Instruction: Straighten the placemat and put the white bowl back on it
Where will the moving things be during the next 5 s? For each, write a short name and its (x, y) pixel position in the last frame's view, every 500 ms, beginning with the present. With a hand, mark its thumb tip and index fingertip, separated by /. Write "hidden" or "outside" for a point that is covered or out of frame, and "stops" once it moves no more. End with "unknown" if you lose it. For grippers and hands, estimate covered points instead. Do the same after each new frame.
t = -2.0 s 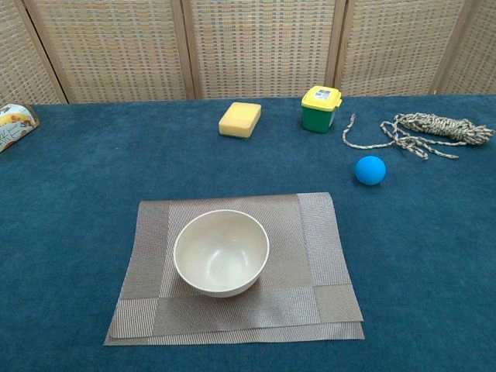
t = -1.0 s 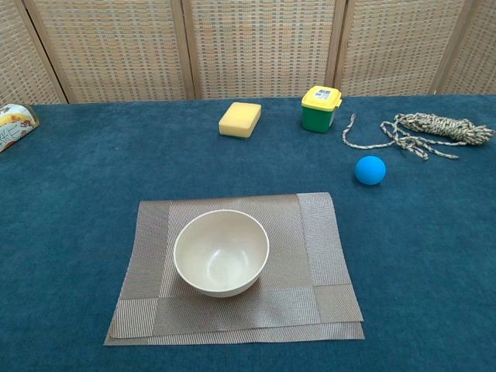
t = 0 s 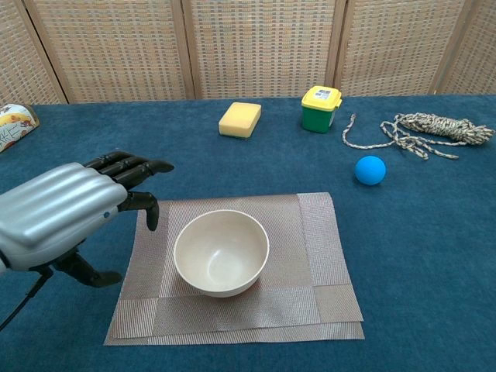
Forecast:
white bowl: (222, 253) (222, 253) (225, 250) (188, 222) (104, 178) (26, 177) (7, 193) (6, 202) stops
left robot hand: (119, 277)/(152, 229) (162, 286)/(190, 245) (182, 274)/(192, 260) (148, 240)/(153, 232) (69, 202)/(71, 195) outside outside outside outside (12, 273)/(69, 172) (84, 312)/(145, 213)

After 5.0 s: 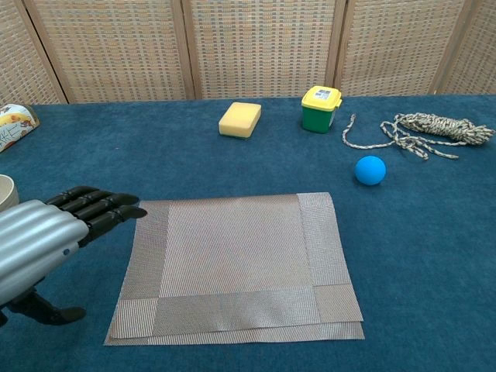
grey-brown woven placemat: (236, 271) (236, 271) (236, 271) (236, 271) (236, 271) (239, 268) (240, 267) (239, 267) (239, 268) (236, 257) (230, 215)
left robot hand: (84, 312)/(145, 213) (108, 335)/(173, 239) (111, 343)/(176, 249) (113, 340)/(175, 250) (116, 338)/(175, 251) (130, 321)/(180, 254) (139, 303)/(182, 250) (144, 280)/(164, 257) (146, 260)/(160, 242) (159, 192)/(160, 182) (150, 127)/(153, 100)

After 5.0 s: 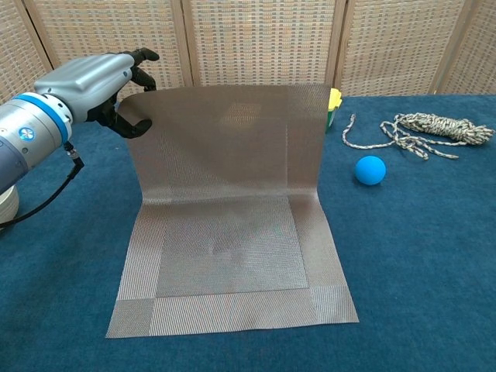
grey-brown woven placemat: (229, 212) (213, 206) (216, 217) (216, 222) stops
left robot hand: (150, 122)/(153, 95) (132, 124)/(134, 96) (115, 131)/(124, 59) (61, 142)/(67, 51) outside outside outside outside outside outside outside
right robot hand: outside outside outside outside outside outside (396, 263)/(353, 148) (358, 286)/(321, 182) (342, 295)/(311, 195) (332, 302)/(305, 204) (320, 291)/(300, 195)

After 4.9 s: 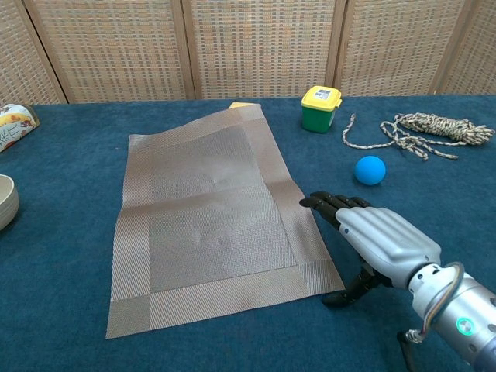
grey-brown woven placemat: (216, 222) (212, 219) (209, 218) (205, 216) (207, 217) (206, 216) (206, 214) (225, 216) (285, 233) (359, 236) (397, 240)
blue ball: (370, 170) (370, 170) (370, 170) (370, 170) (370, 170) (370, 170) (370, 170) (370, 170) (374, 169) (390, 161) (405, 156)
right robot hand: (324, 300)/(301, 202) (310, 265)/(300, 177) (306, 256)/(303, 207) (302, 243)/(304, 228) (307, 244)/(308, 234) (310, 247)/(315, 239) (311, 242)/(320, 236) (349, 222)/(367, 223) (417, 204)/(441, 212) outside outside

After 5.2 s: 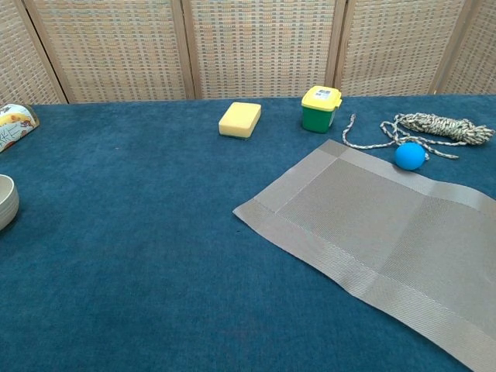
grey-brown woven placemat: (403, 242) (403, 242) (403, 242) (403, 242) (403, 242) (403, 242) (403, 242) (403, 242) (404, 241) (400, 241) (384, 244)
left robot hand: outside outside (105, 164)/(149, 64) (144, 180)/(192, 91) (209, 207)/(263, 136) (225, 222)/(278, 156) (235, 226)/(288, 164) (245, 224)/(290, 178) (253, 214)/(273, 195) (251, 202)/(254, 197) (230, 195)/(232, 190)

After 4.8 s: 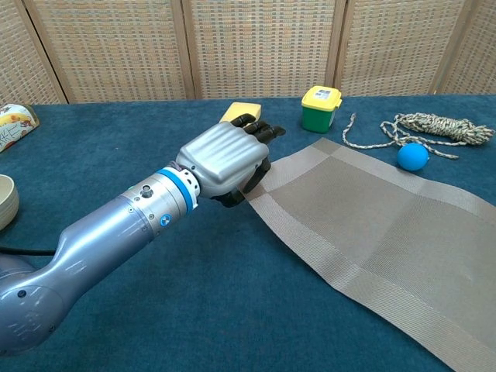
grey-brown woven placemat: (394, 241) (368, 250) (319, 266) (289, 279) (289, 287) (290, 291) stops
left robot hand: (243, 196)/(246, 191) (210, 194)/(212, 188) (145, 248)/(147, 243) (106, 301)/(109, 296) (105, 342)/(108, 337) (102, 369)/(104, 361) (76, 370)/(181, 300) (14, 291)/(108, 197) outside outside outside

